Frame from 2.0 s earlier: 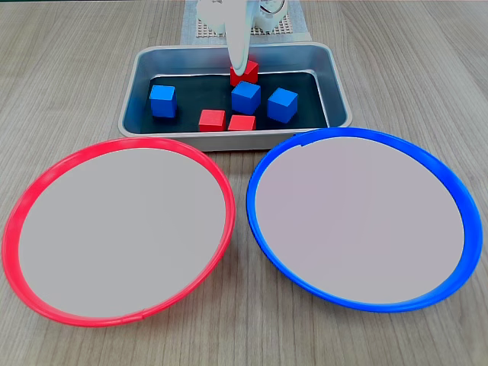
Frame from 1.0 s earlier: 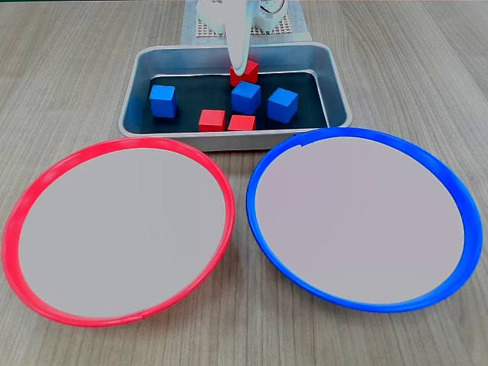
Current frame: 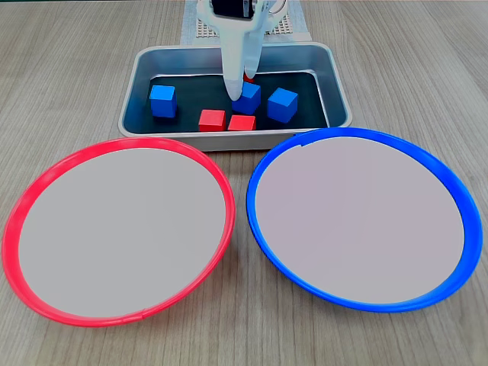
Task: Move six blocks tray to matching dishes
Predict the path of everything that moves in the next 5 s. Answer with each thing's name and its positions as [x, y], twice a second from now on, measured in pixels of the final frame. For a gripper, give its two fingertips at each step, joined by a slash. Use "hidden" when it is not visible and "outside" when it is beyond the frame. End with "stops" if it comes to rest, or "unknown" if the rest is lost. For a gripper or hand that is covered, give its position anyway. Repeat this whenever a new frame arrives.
blue cube: [246, 98] [298, 126] [349, 154] [363, 247] [363, 247] [363, 247] [364, 249] [369, 256] stops
blue cube: [282, 105] [282, 105] [282, 105] [282, 105] [282, 105] [285, 97] [302, 83] [340, 183] [355, 223] stops
white robot gripper: [235, 100]/[250, 78] [294, 131]/[299, 110] [354, 162]/[347, 142] [340, 111]/[336, 107] [266, 86]/[270, 78] [273, 110]/[289, 85] [296, 76]/[301, 59] [332, 90]/[327, 82] [288, 75]/[273, 60] [250, 68]/[231, 46] [250, 78]/[233, 55]

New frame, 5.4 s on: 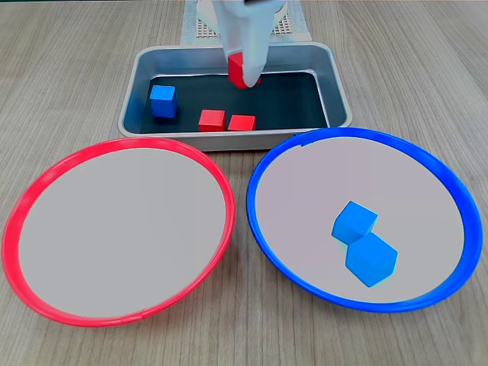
blue cube: [355, 223] [355, 223] [355, 223] [355, 223] [355, 223] [355, 224] [360, 225] [364, 226] stops
blue cube: [163, 101] [163, 101] [163, 101] [163, 101] [219, 85] [268, 83] [289, 140] [311, 196] [323, 230] stops
red cube: [244, 70] [208, 131] [173, 192] [137, 252] stops
red cube: [212, 124] [212, 124] [212, 124] [212, 124] [212, 124] [212, 124] [212, 124] [212, 124] [213, 124] [225, 80] [179, 126]
white robot gripper: [250, 86]/[234, 63] [220, 95]/[211, 72] [190, 104]/[189, 81] [160, 114]/[166, 89] [219, 98]/[217, 74] [261, 89]/[254, 65] [238, 104]/[236, 79] [214, 119]/[218, 93] [199, 135]/[206, 109] [216, 95]/[222, 73] [160, 135]/[173, 115]

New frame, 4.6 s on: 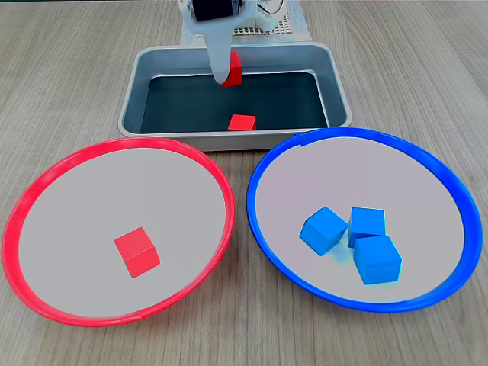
red cube: [137, 252] [137, 252] [128, 274] stops
red cube: [228, 69] [167, 140] [131, 228] [131, 228] [131, 228] [131, 228] [131, 228] [131, 228] [132, 228] [133, 230] [132, 236]
red cube: [242, 128] [242, 128] [242, 128] [242, 128] [242, 128] [239, 128] [254, 96] [269, 64] [217, 83] [146, 158] [131, 204]
white robot gripper: [220, 84]/[226, 63] [145, 147]/[159, 128] [178, 139]/[177, 132] [241, 103]/[223, 104] [272, 110]/[231, 110] [255, 122]/[213, 120] [269, 95]/[232, 89] [283, 68]/[252, 57] [221, 86]/[210, 67] [143, 153]/[150, 131] [167, 94]/[173, 87]

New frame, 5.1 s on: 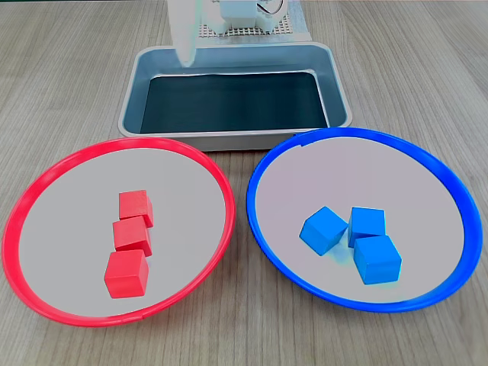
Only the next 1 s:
white robot gripper: [186, 66]/[189, 63] [239, 63]/[239, 66] [236, 72]/[236, 75]

